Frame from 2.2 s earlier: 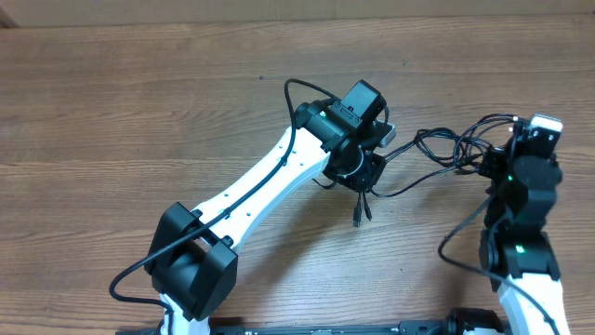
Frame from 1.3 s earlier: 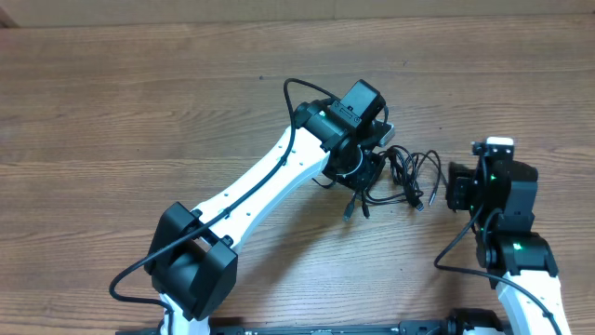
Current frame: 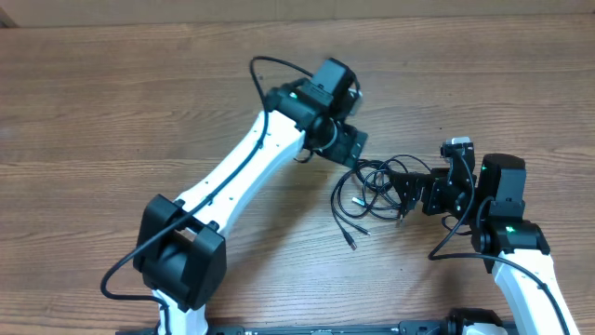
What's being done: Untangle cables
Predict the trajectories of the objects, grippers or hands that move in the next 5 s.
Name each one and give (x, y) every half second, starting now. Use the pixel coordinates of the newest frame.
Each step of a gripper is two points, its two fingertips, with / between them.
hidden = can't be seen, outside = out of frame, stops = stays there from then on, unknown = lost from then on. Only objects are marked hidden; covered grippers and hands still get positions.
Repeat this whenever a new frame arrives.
robot's left gripper: (321, 142)/(358, 154) (330, 167)/(352, 171) (335, 175)/(375, 182) (336, 181)/(368, 175) (329, 175)/(361, 161) (335, 175)/(366, 162) (339, 175)/(368, 163) (347, 181)/(365, 173) (350, 181)/(369, 174) (356, 180)/(371, 175) (363, 177)/(363, 177)

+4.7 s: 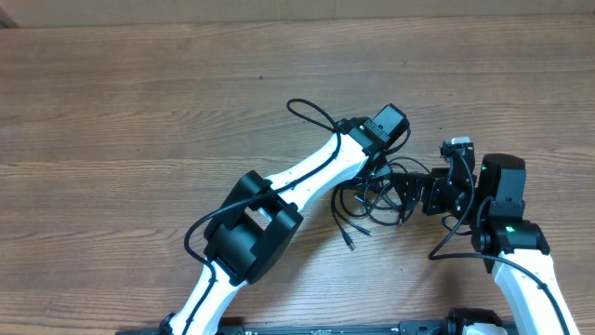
tangled black cable bundle: (375, 195) (369, 202) (349, 162) (336, 165) (348, 172) (360, 179) (346, 173) (314, 160) (312, 167) (342, 177) (353, 177)
robot's left gripper: (359, 178)/(368, 175) (359, 180)/(359, 180) (349, 132)/(349, 132) (336, 138)/(337, 138) (352, 148)/(352, 148) (363, 155)/(363, 155) (353, 146)/(353, 147) (299, 128)/(300, 128) (313, 140)/(313, 140) (343, 160)/(343, 160) (356, 161)/(356, 162)
robot's right gripper: (394, 177)/(431, 172) (394, 179)/(430, 173) (388, 167)/(414, 156) (381, 167)/(399, 150) (379, 171)/(394, 153) (383, 165)/(392, 155) (386, 165)/(386, 165) (385, 167)/(385, 167) (379, 171)/(399, 155) (376, 178)/(401, 148) (387, 165)/(387, 165)

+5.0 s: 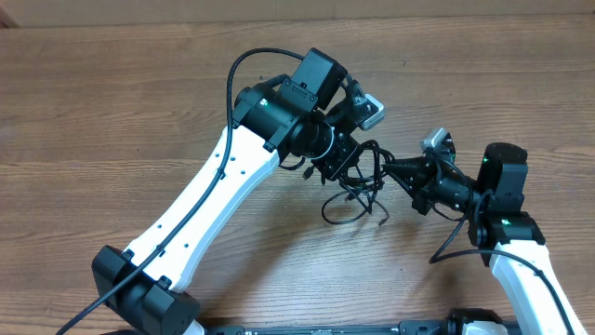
tangled black cable bundle: (353, 177) (353, 177) (316, 167) (342, 174) (343, 173) (345, 171) (344, 171) (332, 173) (343, 182) (355, 188) (347, 181)
robot's left gripper: (356, 161)/(356, 162) (340, 143)/(340, 143) (326, 134)/(326, 134) (349, 157)/(349, 157) (366, 165)/(367, 165) (349, 148)/(349, 149) (318, 134)/(318, 133) (327, 140)/(328, 140) (350, 166)/(350, 166) (358, 168)/(359, 168) (321, 140)/(322, 140)
robot's right gripper: (387, 165)/(387, 165) (384, 168)/(384, 168) (387, 162)/(404, 158) (378, 165)/(398, 145) (382, 163)/(382, 162) (381, 165)/(381, 165) (381, 165)/(381, 165) (372, 179)/(393, 148) (372, 179)/(393, 145) (382, 164)/(382, 163) (383, 164)/(383, 164)

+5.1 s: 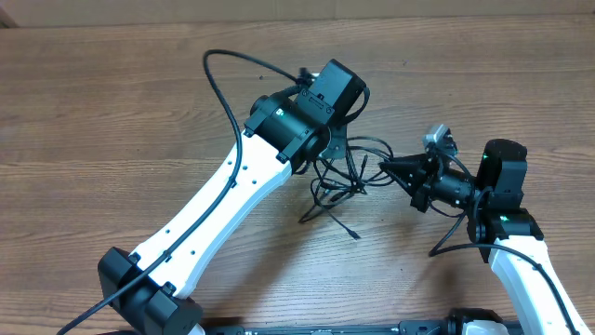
tangled black cable bundle: (345, 179) (350, 169) (356, 168) (333, 168) (305, 171) (317, 187) (320, 213) (321, 218) stops
robot's left gripper: (318, 137)/(318, 137) (314, 136)/(314, 136) (312, 139)/(313, 139) (310, 139)/(310, 139) (319, 142)/(319, 142) (309, 138)/(354, 161) stops
robot's right gripper: (384, 163)/(384, 163) (398, 153)/(398, 153) (407, 161)/(407, 161) (408, 162)/(415, 167) (394, 157)/(420, 161) (382, 167)/(410, 161) (378, 182)/(405, 180) (369, 214)/(388, 220) (369, 224)/(388, 235) (371, 227)/(392, 239) (350, 230)/(377, 239)

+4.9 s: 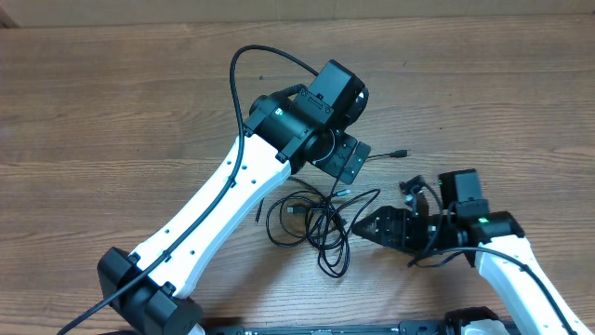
tangled black cable bundle: (321, 218) (321, 218) (321, 218) (318, 218) (361, 143) (365, 149) (371, 154) (367, 152) (361, 162) (358, 171) (356, 176)
robot's left gripper: (309, 138)/(354, 162) (302, 122)/(348, 145) (261, 111)/(309, 124) (256, 118)/(304, 133) (258, 124)/(306, 138) (276, 136)/(322, 148) (301, 133)/(346, 141) (299, 116)/(345, 118) (306, 110)/(352, 105) (309, 97)/(354, 82) (280, 147)/(328, 149)
robot's right gripper: (355, 232)/(381, 240) (340, 223)/(372, 241) (333, 223)/(355, 238) (335, 224)/(335, 224) (371, 145)/(371, 145) (381, 145)/(381, 145) (380, 151)/(380, 151) (377, 154)/(377, 154) (375, 159)/(375, 159) (372, 171)/(372, 171) (373, 169)/(373, 169)

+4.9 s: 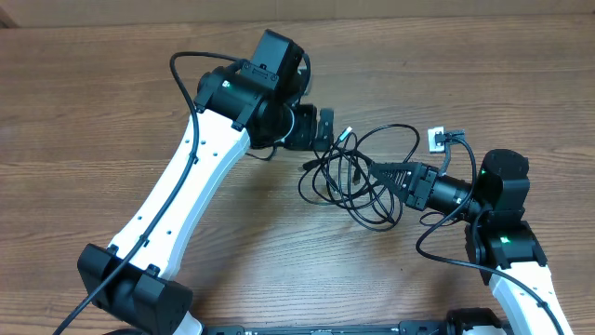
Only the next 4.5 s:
robot's left gripper: (284, 140)/(332, 140) (273, 159)/(321, 167) (275, 166)/(323, 168) (286, 165)/(333, 165) (263, 167)/(312, 169) (222, 163)/(271, 173) (168, 158)/(219, 157) (190, 160)/(239, 155) (259, 155)/(302, 163) (274, 165)/(318, 174)
robot's right gripper: (373, 169)/(373, 169) (374, 166)/(374, 166) (374, 164)/(374, 164) (374, 164)/(374, 164) (374, 164)/(374, 163) (374, 164)/(374, 164) (374, 164)/(374, 164) (374, 164)/(374, 164) (375, 157)/(375, 157) (377, 150)/(377, 150)

